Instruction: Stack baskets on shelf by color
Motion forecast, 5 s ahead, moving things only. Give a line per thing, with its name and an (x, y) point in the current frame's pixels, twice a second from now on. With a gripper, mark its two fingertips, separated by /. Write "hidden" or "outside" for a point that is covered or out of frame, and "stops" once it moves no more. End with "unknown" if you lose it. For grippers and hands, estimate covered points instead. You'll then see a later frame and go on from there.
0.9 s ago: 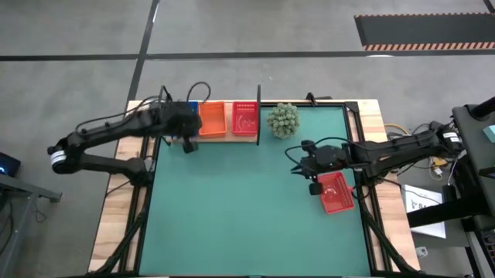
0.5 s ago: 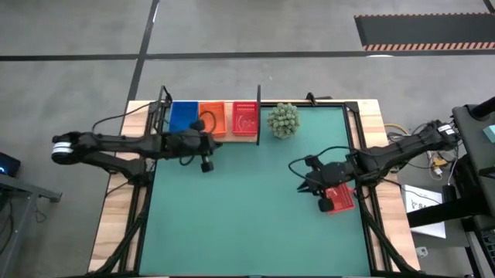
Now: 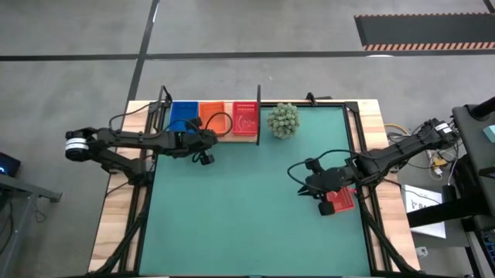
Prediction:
red plastic basket: (334, 192) (334, 192) (334, 192) (334, 192) (334, 192) (335, 194) (308, 194) (265, 166) (238, 118) (244, 110) (246, 112)
robot's left gripper: (212, 137)/(212, 137) (209, 136)/(209, 136) (237, 155)/(237, 155) (238, 158)/(238, 158) (238, 158)/(238, 158) (238, 158)/(238, 158) (222, 145)/(222, 145) (214, 144)/(214, 144) (205, 141)/(205, 141) stops
robot's right gripper: (298, 195)/(298, 194) (299, 194)/(299, 193) (301, 197)/(301, 196) (333, 207)/(332, 206) (344, 214)/(342, 209) (339, 217)/(338, 211) (318, 224)/(318, 224) (257, 194)/(257, 194) (233, 139)/(233, 139) (243, 125)/(243, 125) (244, 125)/(244, 125)

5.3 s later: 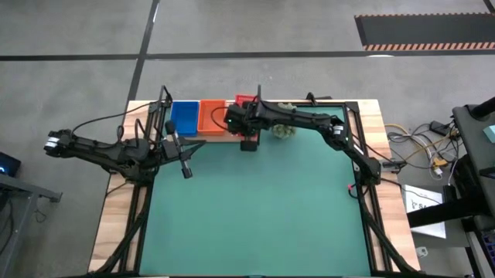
robot's left gripper: (206, 141)/(206, 141) (206, 141)/(206, 141) (206, 141)/(206, 141) (205, 146)/(205, 146) (199, 152)/(199, 152) (188, 155)/(188, 155) (197, 163)/(197, 163) (200, 166)/(200, 166) stops
robot's right gripper: (245, 128)/(245, 128) (240, 133)/(240, 129) (237, 129)/(238, 124) (234, 149)/(233, 148) (253, 177)/(253, 177) (292, 167)/(292, 167) (311, 153)/(311, 152) (316, 162)/(316, 162) (310, 173)/(310, 173) stops

